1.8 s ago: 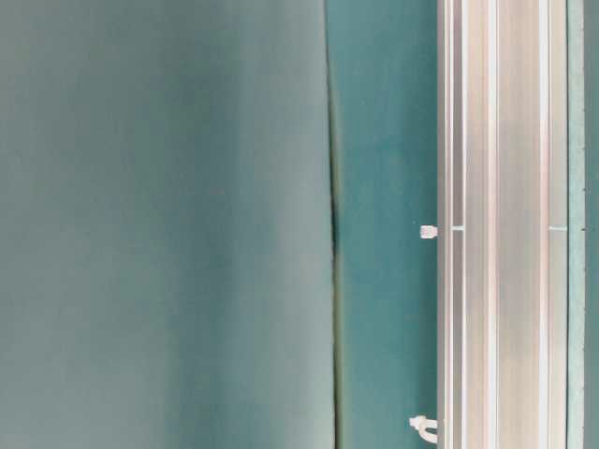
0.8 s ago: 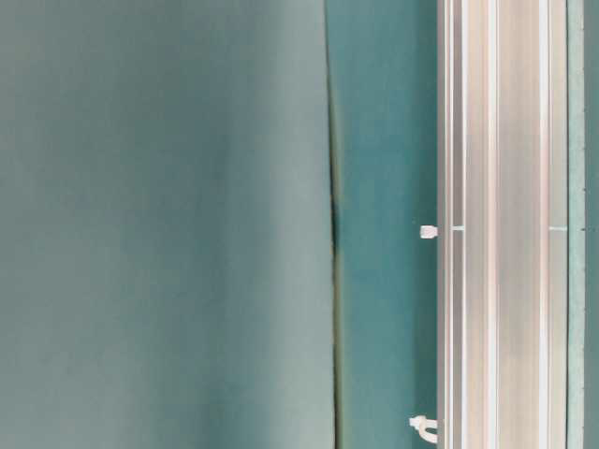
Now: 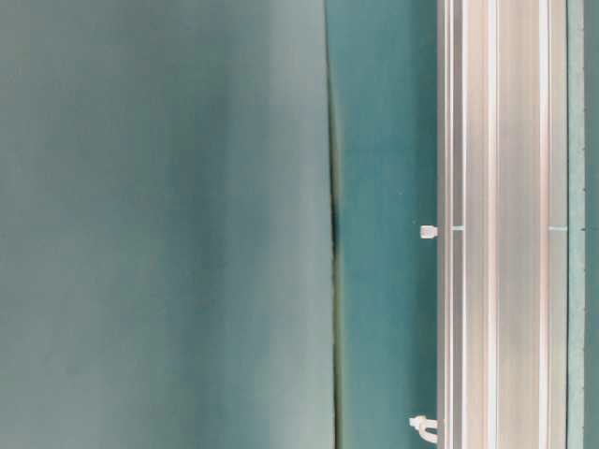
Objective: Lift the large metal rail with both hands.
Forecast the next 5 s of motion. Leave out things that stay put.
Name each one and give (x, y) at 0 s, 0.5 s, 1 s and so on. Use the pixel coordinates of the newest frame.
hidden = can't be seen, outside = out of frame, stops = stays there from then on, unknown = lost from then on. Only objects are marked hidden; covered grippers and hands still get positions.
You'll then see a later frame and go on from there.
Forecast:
large metal rail: (502, 227) (502, 227) (502, 227) (502, 227) (502, 227) (502, 227) (502, 227) (501, 227) (497, 225) (375, 219) (208, 215)

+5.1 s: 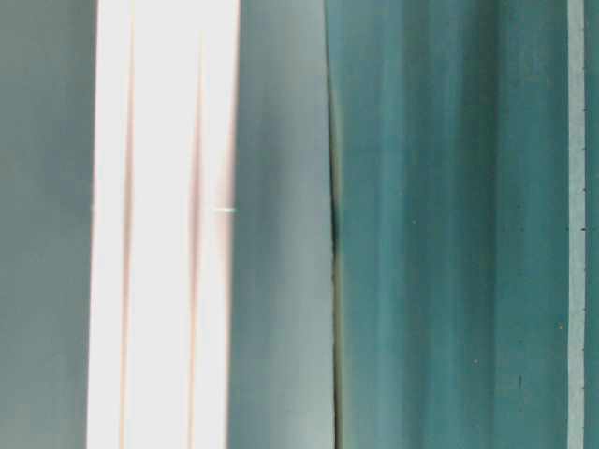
large metal rail: (163, 213) (0, 196) hidden hidden hidden hidden (172, 198) (336, 214) (432, 225) (470, 232) (484, 230)

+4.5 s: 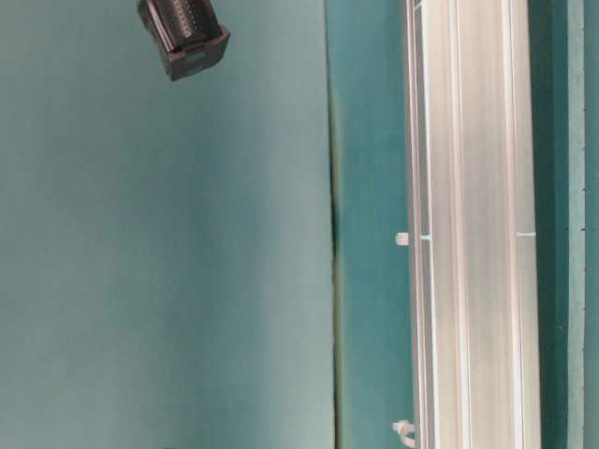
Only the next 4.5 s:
large metal rail: (472, 232) (484, 230) (497, 228) stops

